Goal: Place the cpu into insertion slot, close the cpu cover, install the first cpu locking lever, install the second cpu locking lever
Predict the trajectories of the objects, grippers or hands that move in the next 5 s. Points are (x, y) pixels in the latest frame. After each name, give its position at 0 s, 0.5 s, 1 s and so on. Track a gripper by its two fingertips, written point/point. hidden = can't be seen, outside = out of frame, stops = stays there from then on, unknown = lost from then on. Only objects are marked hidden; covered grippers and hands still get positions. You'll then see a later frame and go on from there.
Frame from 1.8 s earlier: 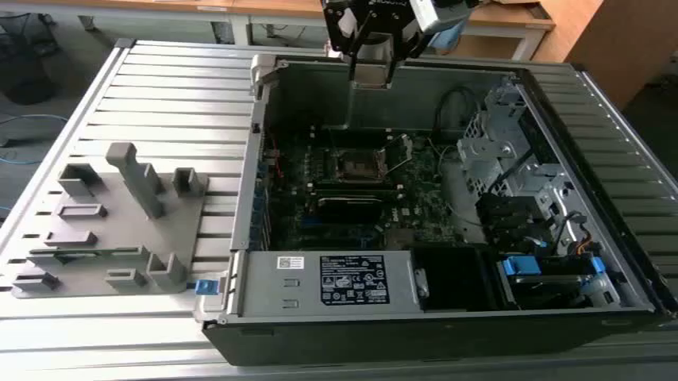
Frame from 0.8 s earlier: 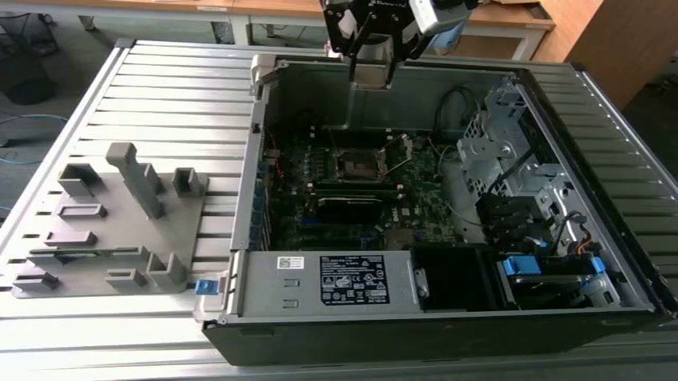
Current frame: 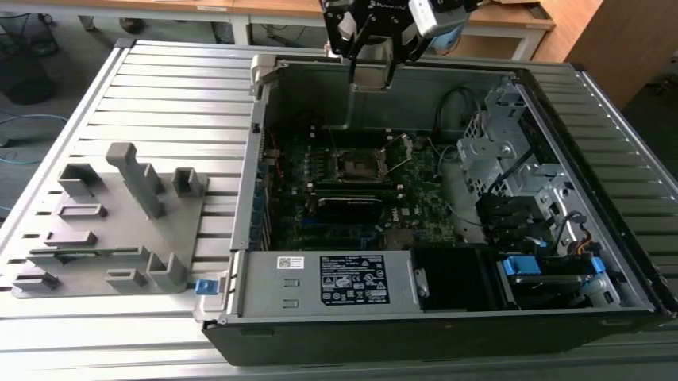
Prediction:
square silver cpu chip: (370, 77) (369, 79) (369, 81) (369, 84) (368, 86) (368, 89) (368, 91) stops
gripper: (381, 99)/(351, 98) (380, 100)/(351, 99) (380, 102)/(351, 101) (380, 104)/(351, 103) (379, 107)/(350, 106) (379, 108)/(350, 107) (379, 110)/(350, 110) stops

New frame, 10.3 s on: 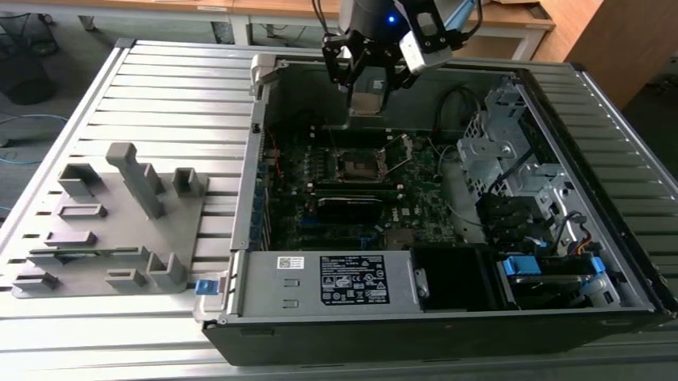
square silver cpu chip: (366, 103) (366, 103) (366, 105) (365, 108) (364, 110) (364, 111) (364, 112) (364, 112) (364, 113) (364, 116) (363, 119)
gripper: (377, 120)/(349, 120) (377, 120)/(349, 120) (376, 123)/(349, 122) (376, 126)/(348, 125) (376, 126)/(348, 125) (376, 127)/(348, 127) (376, 128)/(348, 128) (375, 128)/(348, 128) (375, 129)/(348, 128) (375, 131)/(348, 131) (374, 135)/(347, 135)

